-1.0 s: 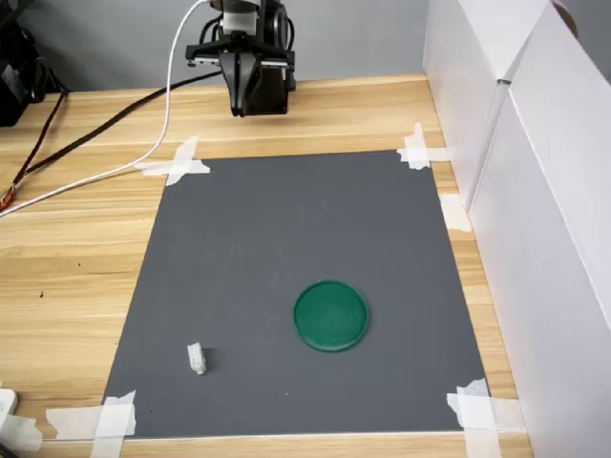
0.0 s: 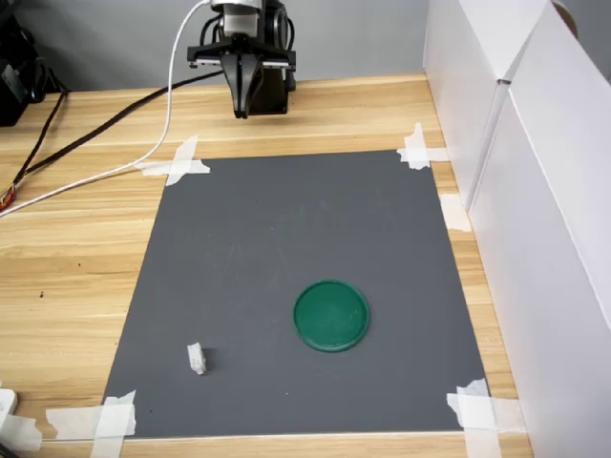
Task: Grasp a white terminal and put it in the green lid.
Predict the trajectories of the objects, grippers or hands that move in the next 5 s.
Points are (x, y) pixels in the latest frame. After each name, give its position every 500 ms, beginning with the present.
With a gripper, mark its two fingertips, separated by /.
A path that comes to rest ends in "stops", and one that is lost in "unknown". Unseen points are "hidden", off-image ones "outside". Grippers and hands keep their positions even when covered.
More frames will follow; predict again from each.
gripper: (244, 120)/(244, 120) (232, 104)/(232, 104) (209, 124)/(209, 124) (200, 176)/(200, 176) (184, 228)/(184, 228) (181, 277)/(180, 277) (202, 294)/(147, 311) (206, 295)/(137, 321) (217, 320)/(153, 347) (227, 340)/(166, 366) (226, 347)/(172, 371)

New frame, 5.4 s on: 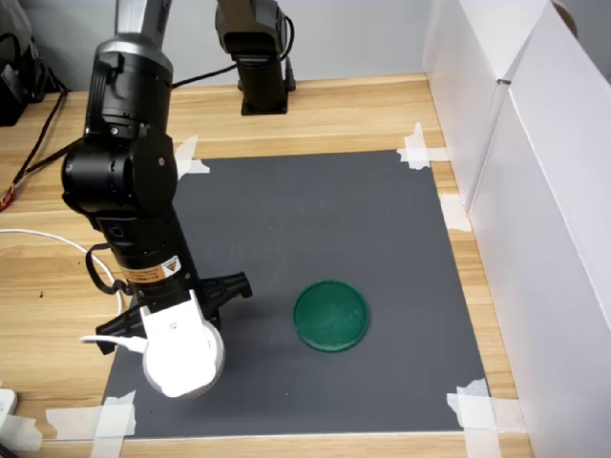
white terminal: hidden hidden (207, 309) (285, 275) (325, 292) (332, 302) stops
gripper: (212, 355)/(189, 365) (200, 349)/(190, 354) (212, 307)/(200, 312) (289, 273)/(281, 279) (334, 286)/(328, 292) (332, 300)/(324, 308) (347, 295)/(313, 325) (347, 252)/(316, 268) (304, 138)/(304, 138) (278, 67)/(278, 67) (263, 90)/(263, 90)

